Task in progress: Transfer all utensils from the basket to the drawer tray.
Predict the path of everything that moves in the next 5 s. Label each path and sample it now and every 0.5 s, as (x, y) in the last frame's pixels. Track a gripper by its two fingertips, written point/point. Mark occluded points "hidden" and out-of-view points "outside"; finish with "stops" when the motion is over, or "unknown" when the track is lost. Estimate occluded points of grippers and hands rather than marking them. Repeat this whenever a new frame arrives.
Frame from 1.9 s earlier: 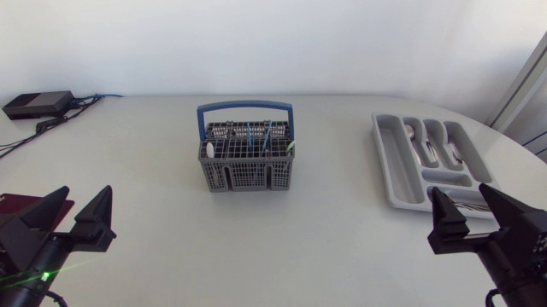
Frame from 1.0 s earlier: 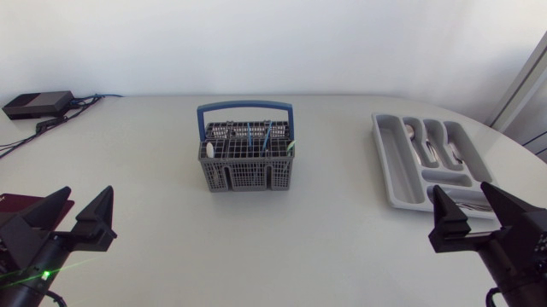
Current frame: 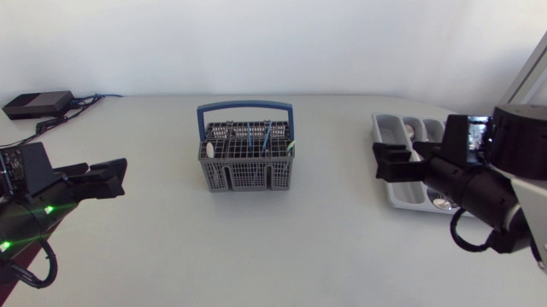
pale green plastic utensil: (285, 159) (285, 159) (285, 159) (285, 159) (285, 159) (285, 155) (287, 139) (309, 116) (392, 134) (466, 176) (476, 192)
robot's left gripper: (88, 163)/(129, 159) (94, 167)/(135, 163) (128, 153)/(164, 153) (163, 122)/(198, 134) (189, 125)/(220, 142) (198, 129)/(227, 147) (201, 132)/(229, 150) (202, 133)/(230, 150) (187, 129)/(215, 144) stops
robot's right gripper: (371, 146)/(413, 147) (317, 138)/(354, 146) (294, 132)/(316, 141) (286, 139)/(298, 145) (288, 148)/(292, 150) (289, 147)/(290, 147) (289, 130)/(290, 130) (306, 96)/(307, 97) (389, 132)/(390, 133) (469, 172)/(470, 172) (477, 190)/(478, 190)

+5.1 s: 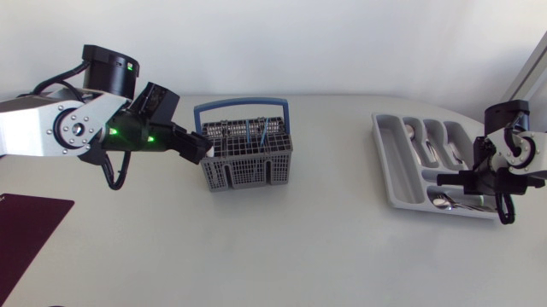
pale green plastic utensil: (478, 195) (467, 201) stops
blue chopstick: (262, 142) (262, 142) (262, 142) (262, 142) (262, 142) (262, 141) (260, 141) (258, 140) (258, 134) (270, 99) (332, 95)
robot's left gripper: (187, 130)/(214, 145) (185, 131)/(213, 145) (186, 132)/(213, 146) (194, 134)/(220, 148) (202, 134)/(223, 151) (201, 139)/(220, 162) (202, 138)/(222, 161) (203, 139)/(223, 162) (205, 140)/(225, 163) (205, 141)/(225, 164) (195, 148)/(215, 170)
robot's right gripper: (475, 193)/(476, 193) (445, 197)/(481, 198) (409, 164)/(451, 167) (322, 155)/(359, 150) (272, 139)/(301, 134) (257, 142)/(274, 136) (260, 136)/(268, 133) (256, 131)/(256, 131) (257, 124)/(257, 124) (268, 85)/(268, 85) (328, 79)/(329, 79)

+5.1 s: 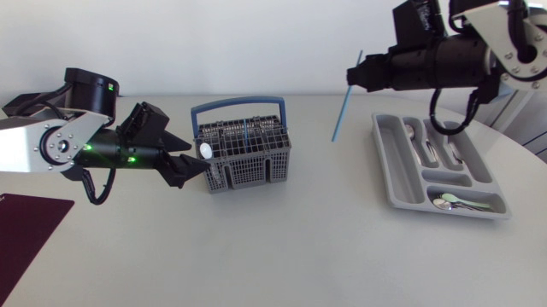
blue chopstick: (347, 96) (397, 125) (408, 153) (402, 168) (392, 177) stops
robot's left gripper: (192, 145)/(212, 166) (188, 149)/(207, 169) (186, 150)/(205, 170) (178, 143)/(198, 162) (176, 131)/(197, 151) (174, 130)/(196, 149) (175, 134)/(196, 151) (176, 138)/(197, 155) (176, 142)/(196, 158) (180, 127)/(192, 135) (195, 137)/(201, 141)
robot's right gripper: (348, 80)/(349, 80) (403, 115)/(403, 115) (403, 145)/(404, 145) (398, 149)/(406, 149) (364, 127)/(386, 124) (282, 126)/(304, 118) (259, 141)/(270, 137) (256, 139)/(269, 135) (247, 145)/(264, 138) stops

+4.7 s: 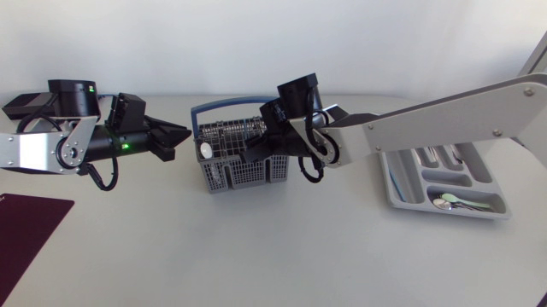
blue chopstick: (246, 142) (246, 142) (246, 142) (246, 142) (246, 142) (245, 144) (250, 119) (264, 100) (365, 114) (404, 141) (402, 166)
robot's left gripper: (187, 127)/(193, 131) (200, 144)/(206, 148) (184, 117)/(190, 122) (183, 132)/(189, 136) (184, 137)/(190, 141) (184, 140)/(190, 144) (185, 140)/(191, 145) (186, 141)/(192, 146) (189, 145)/(195, 150) (195, 145)/(200, 149) (193, 143)/(199, 147)
robot's right gripper: (247, 145)/(264, 138) (247, 145)/(264, 138) (246, 143)/(264, 135) (242, 142)/(260, 133) (243, 137)/(249, 134) (242, 133)/(242, 132) (241, 108)/(242, 107) (256, 81)/(257, 80) (355, 107)/(356, 107) (409, 135)/(409, 135) (400, 148)/(402, 149)

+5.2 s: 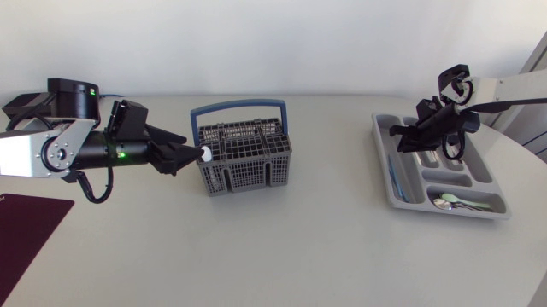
white plastic spoon: (209, 164) (209, 164) (209, 163) (208, 162) (199, 140) (205, 137) (237, 168) (267, 208) (280, 228) (285, 233) (290, 241)
robot's left gripper: (193, 143)/(199, 147) (199, 144)/(205, 147) (206, 150)/(211, 153) (205, 149)/(211, 152) (196, 129)/(202, 132) (199, 117)/(205, 122) (232, 154)/(235, 161) (266, 206)/(266, 208) (279, 217)/(279, 219) (280, 220)/(280, 222) (268, 147)/(273, 161)
robot's right gripper: (397, 152)/(403, 153) (389, 140)/(416, 144) (369, 142)/(399, 144) (360, 147)/(392, 146) (355, 145)/(388, 143) (326, 147)/(356, 134) (285, 204)/(303, 171) (273, 237)/(283, 195) (277, 248)/(279, 231) (277, 242)/(278, 240) (287, 249)/(287, 249)

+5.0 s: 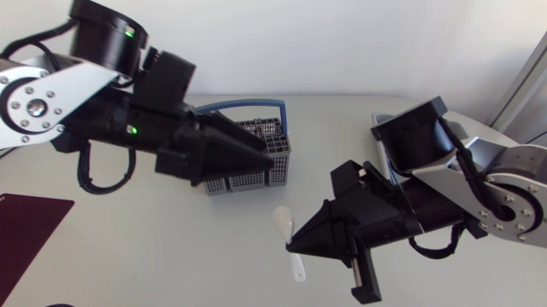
white plastic spoon: (290, 241) (387, 177) (471, 170) (474, 187) (468, 203) stops
grey cutlery basket with blue handle: (243, 151) (243, 151) (243, 151) (243, 151) (243, 151) (243, 151) (243, 151) (244, 151) (247, 152) (253, 156) (259, 159)
robot's left gripper: (268, 147)/(273, 161) (206, 87)/(231, 99) (187, 110)/(216, 126) (166, 125)/(196, 142) (152, 127)/(182, 142) (157, 146)/(186, 159) (163, 152)/(190, 162) (177, 149)/(194, 154) (190, 148)/(205, 154) (197, 152)/(212, 159) (199, 155)/(215, 163)
robot's right gripper: (287, 249)/(287, 249) (383, 184)/(383, 183) (465, 178)/(465, 178) (474, 196)/(474, 195) (474, 200)/(496, 179) (395, 176)/(424, 154) (318, 163)/(338, 150) (295, 151)/(299, 149) (295, 158)/(297, 156) (304, 167)/(307, 166) (308, 168)/(310, 166)

